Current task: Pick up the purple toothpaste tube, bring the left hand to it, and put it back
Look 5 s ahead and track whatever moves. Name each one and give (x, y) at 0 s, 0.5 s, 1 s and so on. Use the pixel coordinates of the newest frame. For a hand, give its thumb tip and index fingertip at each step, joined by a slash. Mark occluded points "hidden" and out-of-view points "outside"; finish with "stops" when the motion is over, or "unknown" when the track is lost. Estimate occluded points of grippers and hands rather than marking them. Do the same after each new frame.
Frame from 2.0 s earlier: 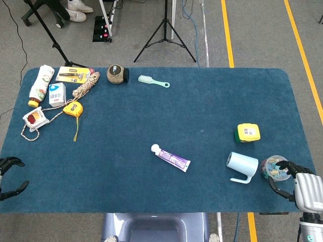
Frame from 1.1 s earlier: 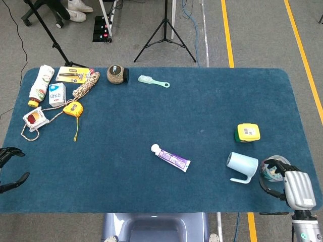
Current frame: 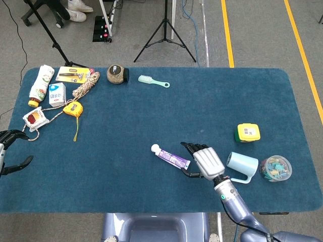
left robot hand: (32, 156)/(29, 138) (26, 158)/(22, 140) (23, 159)/(18, 141) (21, 159)/(16, 141) (21, 159)/(17, 141) (22, 160)/(17, 141) (18, 161)/(13, 143) (14, 161)/(9, 143) (10, 162)/(5, 144) (10, 162)/(5, 144) (19, 161)/(14, 143)
right robot hand: (182, 168)/(181, 143) (171, 164)/(170, 140) (167, 165)/(164, 138) (172, 161)/(169, 136) (180, 157)/(177, 134) (177, 160)/(173, 139) (173, 161)/(171, 143) (174, 161)/(170, 145) (176, 160)/(170, 145) (176, 160)/(170, 149) (174, 160)/(168, 150)

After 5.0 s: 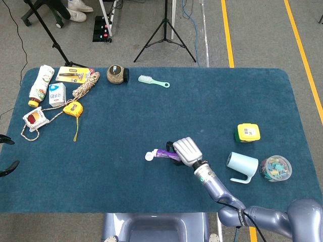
purple toothpaste tube: (167, 155) (169, 158) (170, 158) (170, 157) (170, 157) (168, 159) (168, 160) (168, 162) (164, 161) (160, 160) (160, 159)
left robot hand: (19, 161)/(14, 143) (44, 161)/(43, 142) (80, 162)/(84, 143) (118, 164)/(122, 140) (137, 162)/(140, 138) (146, 157)/(148, 134) (148, 153)/(149, 131) (148, 147)/(148, 127) (151, 131)/(157, 122) (159, 130)/(169, 120) (162, 129)/(172, 121)
right robot hand: (174, 160)/(168, 150) (172, 162)/(170, 153) (172, 162)/(171, 153) (173, 161)/(172, 152) (172, 161)/(172, 153) (170, 163)/(170, 153) (170, 165)/(170, 154) (169, 167)/(169, 156) (165, 166)/(165, 154) (161, 165)/(160, 153) (159, 164)/(159, 152)

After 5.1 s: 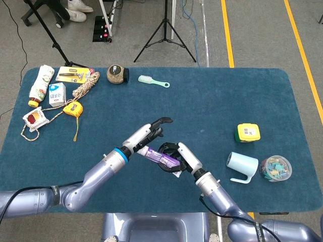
purple toothpaste tube: (160, 159) (161, 158) (163, 159) (165, 157) (170, 157) (174, 155) (168, 157) stops
left robot hand: (162, 129)/(173, 121) (162, 126)/(173, 118) (164, 127)/(175, 119) (159, 125)/(170, 116) (135, 116)/(146, 104) (105, 123)/(114, 105) (87, 127)/(95, 106) (78, 127)/(85, 106) (74, 133)/(77, 113) (59, 149)/(50, 127) (46, 166)/(34, 146)
right robot hand: (159, 163)/(159, 152) (158, 162)/(160, 151) (159, 162)/(161, 150) (161, 160)/(163, 149) (166, 160)/(168, 150) (171, 158)/(173, 148) (166, 161)/(166, 151) (164, 158)/(157, 135) (181, 151)/(175, 130) (223, 147)/(222, 133) (261, 161)/(261, 151)

